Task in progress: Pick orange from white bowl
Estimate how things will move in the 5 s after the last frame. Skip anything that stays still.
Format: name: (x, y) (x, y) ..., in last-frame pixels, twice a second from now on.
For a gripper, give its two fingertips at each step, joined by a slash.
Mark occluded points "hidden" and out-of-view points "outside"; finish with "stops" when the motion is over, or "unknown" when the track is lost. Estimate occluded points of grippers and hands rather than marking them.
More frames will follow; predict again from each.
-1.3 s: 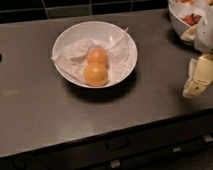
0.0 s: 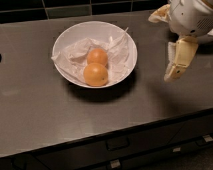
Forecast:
robot gripper: (150, 20)/(167, 80) (142, 18)/(163, 76) (121, 16)/(149, 69) (107, 17)/(139, 66) (96, 18)/(130, 64) (87, 19)/(123, 62) (78, 21)/(115, 60) (78, 26)/(114, 63) (79, 34)/(113, 65) (81, 41)/(112, 68) (83, 47)/(109, 70)

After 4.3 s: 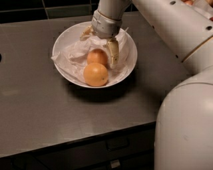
orange: (98, 58) (98, 58) (98, 58) (98, 58) (98, 58) (97, 58) (96, 58) (96, 57) (96, 57) (97, 55) (98, 51)
robot gripper: (81, 40)/(112, 68) (83, 45)/(110, 69) (83, 49)/(109, 70) (84, 50)/(109, 71) (83, 52)/(108, 70) (83, 54)/(107, 70) (84, 55)/(106, 68) (85, 55)/(104, 67) (85, 54)/(104, 67) (85, 51)/(104, 66) (86, 44)/(104, 64)

